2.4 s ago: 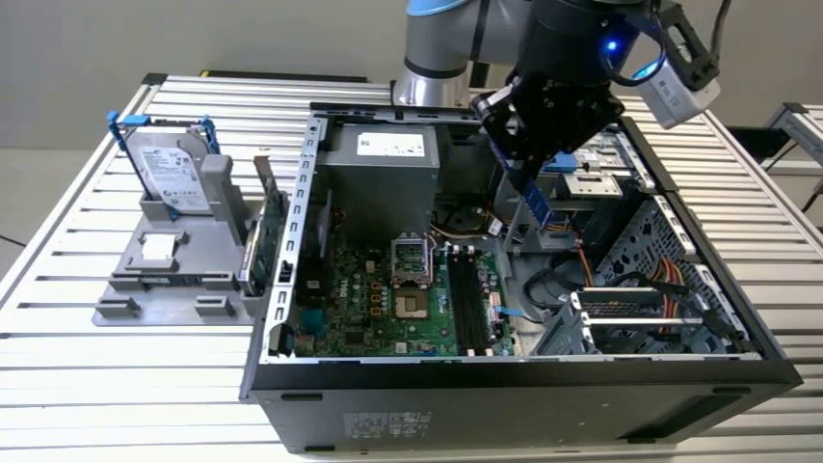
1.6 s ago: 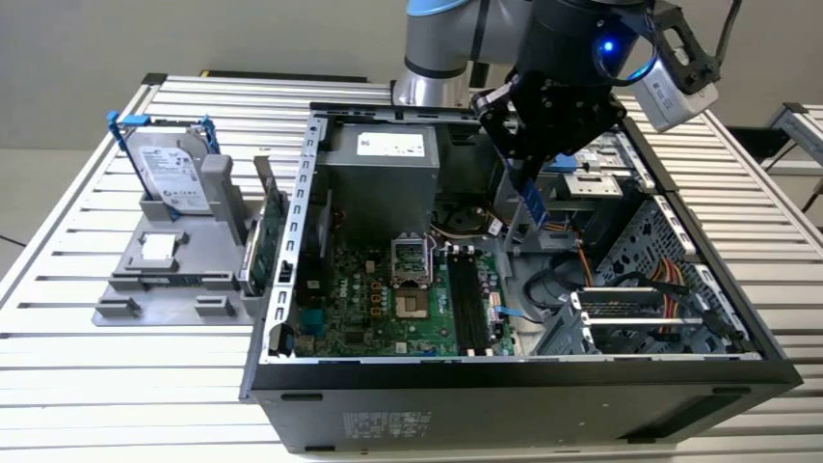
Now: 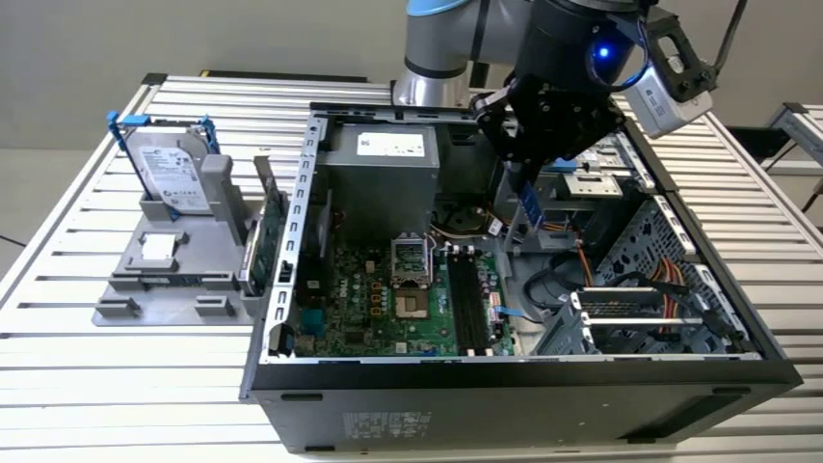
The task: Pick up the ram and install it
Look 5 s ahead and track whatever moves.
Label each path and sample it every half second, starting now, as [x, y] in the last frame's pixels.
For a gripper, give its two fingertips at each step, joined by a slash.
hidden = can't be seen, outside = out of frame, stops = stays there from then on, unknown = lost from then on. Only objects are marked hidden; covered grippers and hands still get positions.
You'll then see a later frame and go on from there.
blue RAM stick: [519, 179] [519, 181] [519, 182] [518, 184] [518, 186] [517, 189] [516, 192] [515, 195] [514, 198] stops
gripper: [520, 185]/[520, 185] [519, 189]/[519, 189] [518, 192]/[518, 192] [518, 192]/[518, 192] [517, 193]/[517, 193] [517, 195]/[517, 195] [516, 197]/[516, 197] [515, 199]/[515, 199] [514, 202]/[514, 202] stops

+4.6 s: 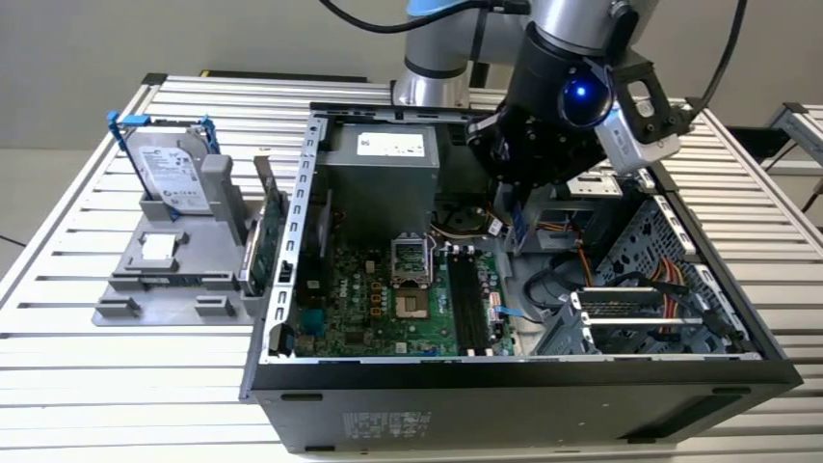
blue RAM stick: [513, 202] [512, 204] [511, 207] [511, 209] [510, 211] [509, 213] [509, 215] [508, 217] [508, 220] stops
gripper: [513, 205]/[513, 205] [512, 208]/[512, 208] [511, 212]/[511, 212] [510, 214]/[510, 214] [510, 214]/[510, 214] [509, 216]/[509, 216] [508, 218]/[508, 218] [508, 220]/[508, 220] stops

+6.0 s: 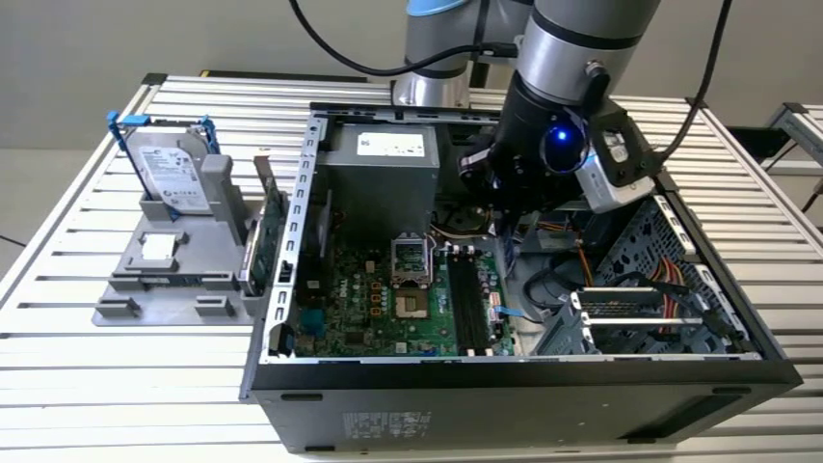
blue RAM stick: [505, 229] [504, 232] [503, 235] [502, 239] [502, 242] [501, 245] [500, 249] [500, 251] stops
gripper: [504, 230]/[504, 230] [503, 232]/[503, 232] [502, 235]/[502, 235] [502, 238]/[502, 238] [501, 240]/[501, 240] [500, 243]/[500, 243] [499, 246]/[499, 246] [499, 248]/[499, 248] stops

